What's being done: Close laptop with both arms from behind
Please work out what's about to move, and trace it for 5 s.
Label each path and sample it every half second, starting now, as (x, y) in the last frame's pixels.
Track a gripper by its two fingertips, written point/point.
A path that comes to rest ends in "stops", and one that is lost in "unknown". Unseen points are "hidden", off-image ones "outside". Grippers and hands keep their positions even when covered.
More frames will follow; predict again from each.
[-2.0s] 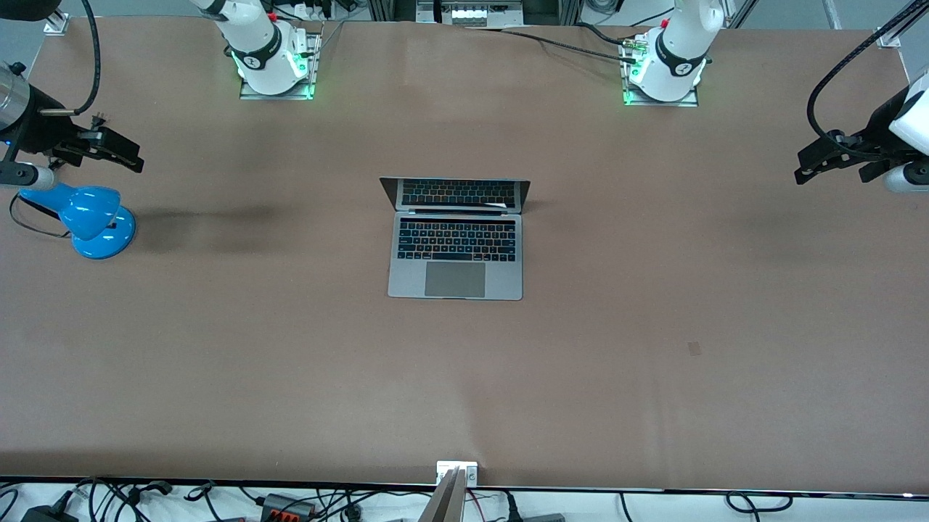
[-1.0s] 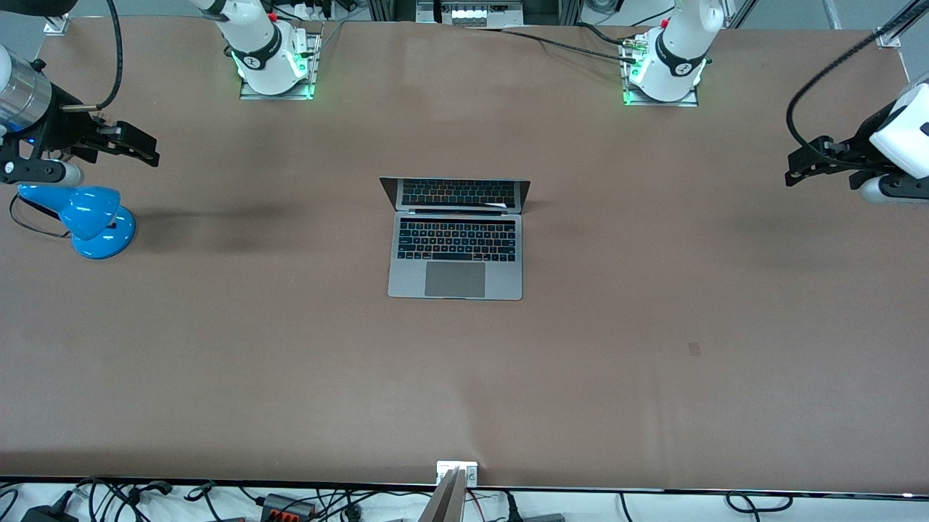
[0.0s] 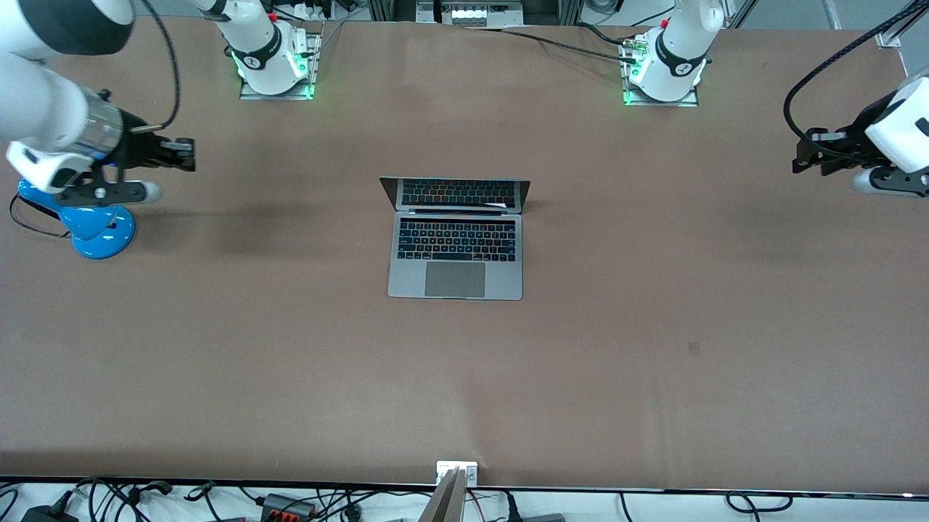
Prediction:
robot's left gripper: (794, 167)/(822, 170) (719, 163)/(720, 163) (639, 160)/(639, 160) (567, 161)/(568, 161) (540, 164)/(540, 164) (518, 169)/(518, 169) (514, 178)/(514, 179) (514, 185)/(514, 185) (512, 194)/(512, 194) (509, 204)/(510, 204) (506, 219)/(506, 219)
robot's right gripper: (191, 166)/(192, 166) (241, 150)/(241, 150) (316, 133)/(316, 133) (370, 138)/(370, 138) (387, 148)/(388, 148) (399, 156)/(400, 156) (402, 160)/(402, 160) (403, 163)/(404, 163) (408, 177)/(408, 177) (404, 203)/(404, 203) (404, 217)/(404, 217)

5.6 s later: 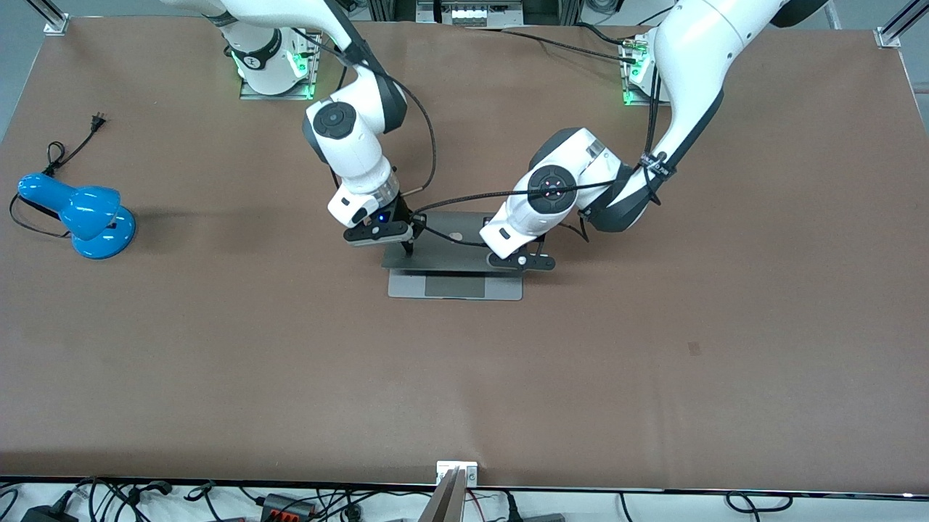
robot's left gripper: (506, 234)/(507, 234) (501, 250)/(501, 250) (502, 257)/(502, 257) (502, 261)/(502, 261) (501, 263)/(501, 263) (505, 270)/(505, 270) (536, 269)/(536, 269) (614, 259)/(615, 259) (684, 223)/(690, 223) (737, 197)/(769, 198) (765, 192)/(824, 189)
robot's right gripper: (409, 249)/(409, 249) (410, 262)/(410, 262) (410, 267)/(411, 267) (411, 276)/(411, 275) (412, 276)/(412, 276) (408, 279)/(409, 279) (383, 249)/(384, 249) (313, 202)/(345, 204) (178, 160)/(235, 166) (97, 153)/(154, 149) (101, 161)/(158, 158)

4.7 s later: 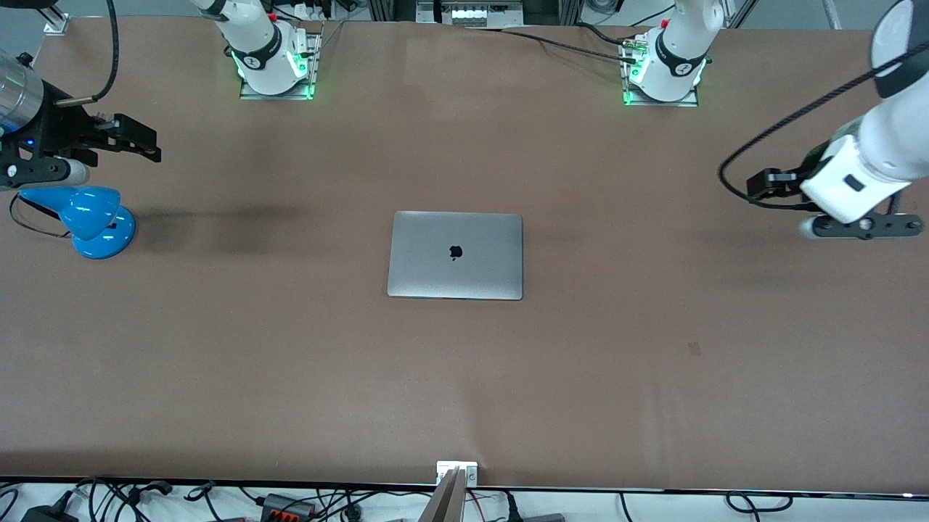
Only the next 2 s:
robot's left gripper: (751, 198)/(797, 197) (768, 188)/(828, 185) (781, 193)/(841, 191) (783, 188)/(844, 186) (792, 187)/(852, 185)

